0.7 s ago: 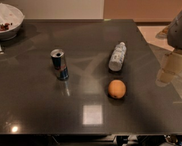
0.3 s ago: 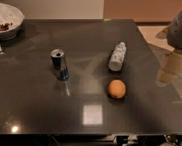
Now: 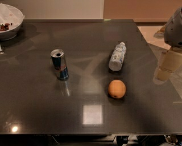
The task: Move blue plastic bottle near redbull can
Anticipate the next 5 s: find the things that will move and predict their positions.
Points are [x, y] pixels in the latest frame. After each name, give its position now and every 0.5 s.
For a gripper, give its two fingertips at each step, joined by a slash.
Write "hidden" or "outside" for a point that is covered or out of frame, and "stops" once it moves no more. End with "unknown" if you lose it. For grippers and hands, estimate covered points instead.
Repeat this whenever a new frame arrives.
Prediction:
clear plastic bottle with blue label: [118, 57] [118, 57] [118, 57] [118, 57] [118, 57] [118, 57] [118, 57] [116, 58] [110, 58] [102, 58] [90, 58]
robot gripper: [158, 82]/[156, 36] [139, 74]/[144, 34] [124, 67]/[139, 36] [112, 60]/[138, 40] [105, 56]/[138, 44] [102, 57]/[137, 49] [105, 60]/[132, 55] [107, 62]/[125, 58] [103, 62]/[119, 58] [96, 63]/[111, 58] [85, 63]/[99, 58]

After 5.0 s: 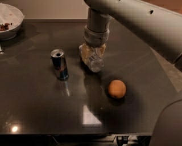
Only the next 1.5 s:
clear plastic bottle with blue label: [90, 58] [81, 61] [76, 64] [75, 66]
robot gripper: [85, 63]/[99, 58] [76, 65]/[90, 60] [71, 68]/[86, 62] [70, 70]/[85, 64]

